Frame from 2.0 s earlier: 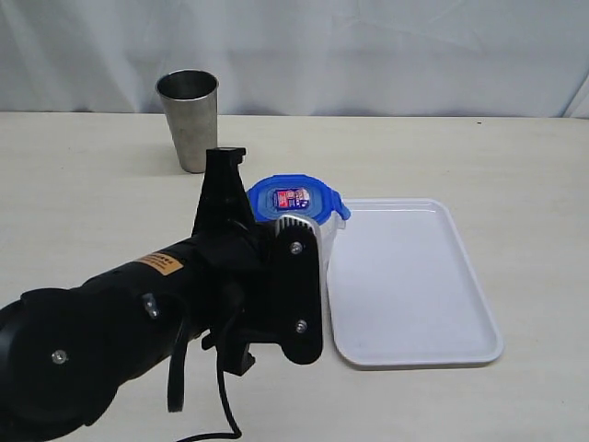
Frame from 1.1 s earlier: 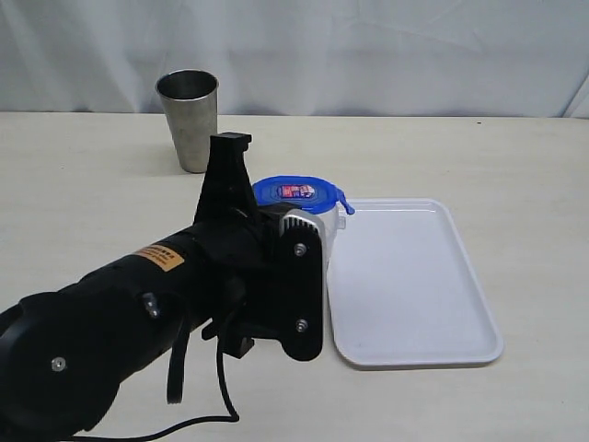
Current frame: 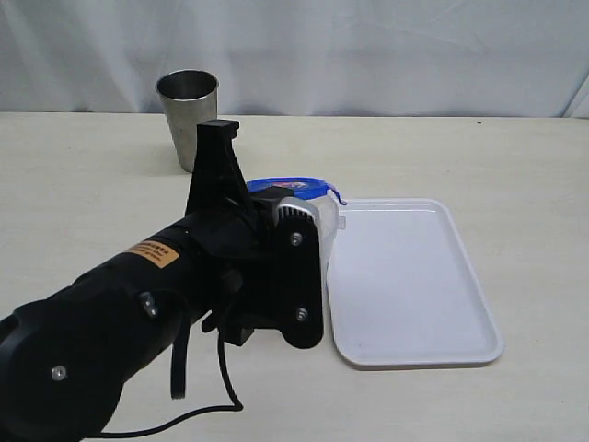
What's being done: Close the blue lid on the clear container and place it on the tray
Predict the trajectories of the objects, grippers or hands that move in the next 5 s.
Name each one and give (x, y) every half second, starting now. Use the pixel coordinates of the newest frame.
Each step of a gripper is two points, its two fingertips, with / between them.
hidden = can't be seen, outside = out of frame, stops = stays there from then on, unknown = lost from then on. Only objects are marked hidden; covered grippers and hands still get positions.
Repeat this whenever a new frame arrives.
robot's left gripper: (288, 197)/(289, 200) (301, 226)/(301, 229) (302, 241)/(302, 245) (300, 243)/(300, 246) (298, 219)/(301, 270) (295, 228)/(303, 288) (250, 211)/(277, 266) (198, 123)/(198, 123) (81, 35)/(81, 35) (98, 94)/(98, 94) (196, 250)/(196, 250)
robot's right gripper: outside outside outside outside outside outside outside outside outside outside (462, 145)/(465, 145)

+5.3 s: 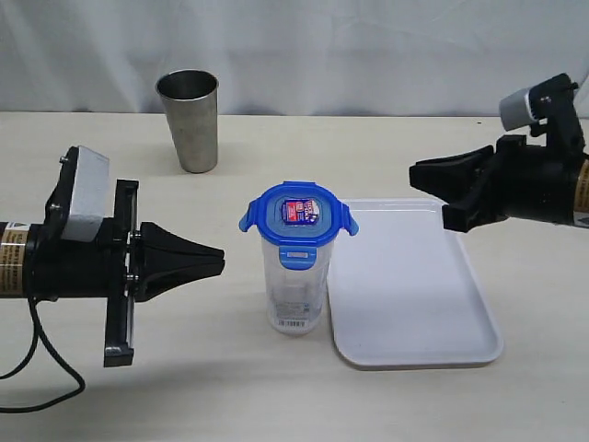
robot's left gripper: (221, 263)/(221, 263) (216, 232)/(216, 232) (216, 229)/(216, 229) (222, 234)/(222, 234) (226, 228)/(226, 228) (249, 256)/(249, 256) (249, 244)/(249, 244) (247, 238)/(247, 238) (246, 239)/(246, 239) (246, 235)/(246, 235) (245, 234)/(245, 234)
robot's right gripper: (410, 175)/(413, 174) (392, 165)/(393, 163) (336, 200)/(337, 197) (347, 199)/(348, 196) (348, 202)/(349, 199) (354, 189)/(356, 186) (354, 190)/(355, 188) (350, 197)/(352, 195) (347, 203)/(348, 200) (347, 208)/(348, 205) (347, 212)/(348, 210)

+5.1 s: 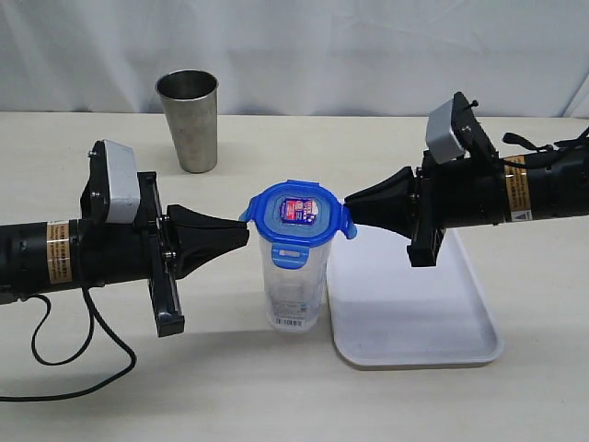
robot's left gripper: (245, 234)/(245, 234) (242, 235)/(242, 235) (249, 265)/(249, 265) (254, 263)/(254, 263) (256, 261)/(256, 261) (255, 258)/(255, 258) (255, 257)/(255, 257) (255, 257)/(255, 257) (255, 257)/(255, 257) (255, 257)/(255, 257) (248, 234)/(260, 273)
robot's right gripper: (346, 212)/(347, 210) (346, 213)/(347, 211) (346, 213)/(347, 210) (346, 213)/(347, 210) (346, 213)/(347, 210) (346, 213)/(347, 210) (352, 207)/(353, 204) (352, 218)/(353, 215) (350, 218)/(351, 215) (349, 222)/(350, 219) (361, 218)/(362, 216)

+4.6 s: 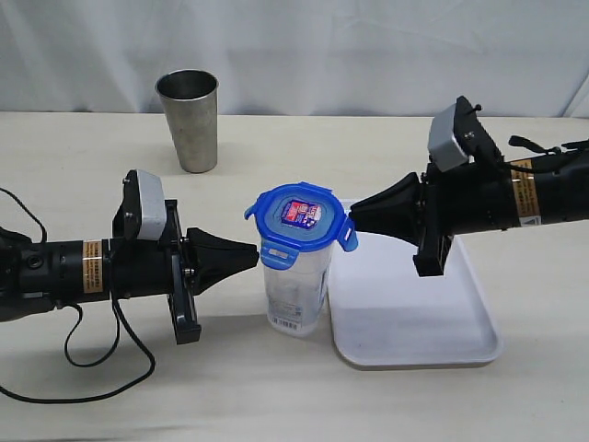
clear container with blue lid: (299, 254) (299, 254) (301, 248) (304, 239) (305, 239) (299, 235) (267, 217) stops
robot's left gripper: (255, 257)/(255, 257) (245, 224)/(263, 282) (267, 235)/(290, 300) (300, 226)/(320, 289) (304, 232)/(323, 285) (295, 229)/(315, 280) (267, 214)/(288, 260) stops
robot's right gripper: (351, 221)/(352, 218) (361, 218)/(362, 216) (361, 218)/(363, 216) (361, 219)/(363, 216) (361, 219)/(363, 216) (362, 216)/(363, 214) (366, 158)/(382, 158) (299, 150)/(318, 164) (319, 138)/(341, 146) (491, 60)/(530, 53) (388, 112)/(418, 123)

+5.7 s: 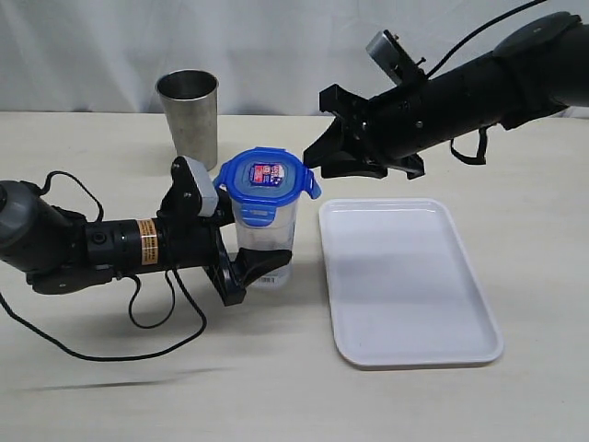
clear container with blue lid: (266, 215) (266, 215) (266, 215) (265, 214) (262, 212) (260, 211) (260, 211) (258, 210) (254, 208) (260, 209) (266, 211)
robot's right gripper: (310, 161)/(328, 173) (319, 145)/(347, 162) (298, 168)/(324, 181) (300, 177)/(326, 190) (294, 180)/(318, 193) (286, 183)/(307, 197) (286, 191)/(302, 203) (287, 194)/(302, 206) (280, 193)/(295, 204) (266, 190)/(294, 209) (303, 183)/(332, 203)

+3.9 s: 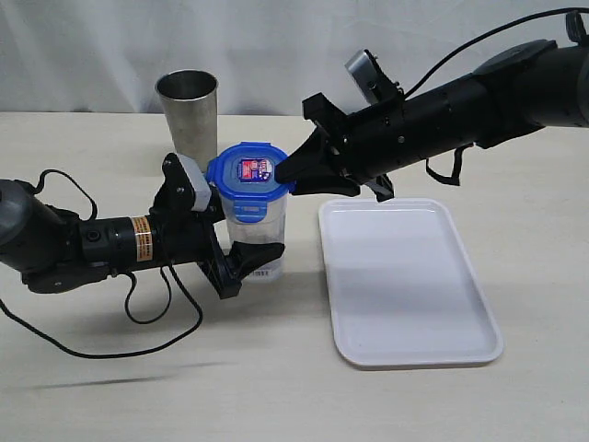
clear container with blue lid: (253, 208) (259, 209) (265, 210) (266, 211) (266, 212) (265, 213) (262, 214) (258, 213) (258, 212) (260, 212) (267, 221)
robot's left gripper: (259, 209)/(282, 251) (259, 208)/(283, 251) (260, 208)/(283, 250) (264, 210)/(286, 253) (264, 211)/(286, 253) (265, 211)/(287, 254) (264, 211)/(287, 253) (261, 211)/(285, 251) (259, 210)/(284, 249) (261, 210)/(284, 251) (269, 215)/(288, 262)
robot's right gripper: (280, 193)/(295, 205) (270, 190)/(295, 207) (296, 182)/(326, 203) (292, 182)/(315, 201) (320, 160)/(345, 153) (277, 200)/(284, 158) (272, 213)/(276, 174) (260, 223)/(257, 183) (261, 219)/(258, 184) (256, 210)/(267, 168) (219, 211)/(239, 178)

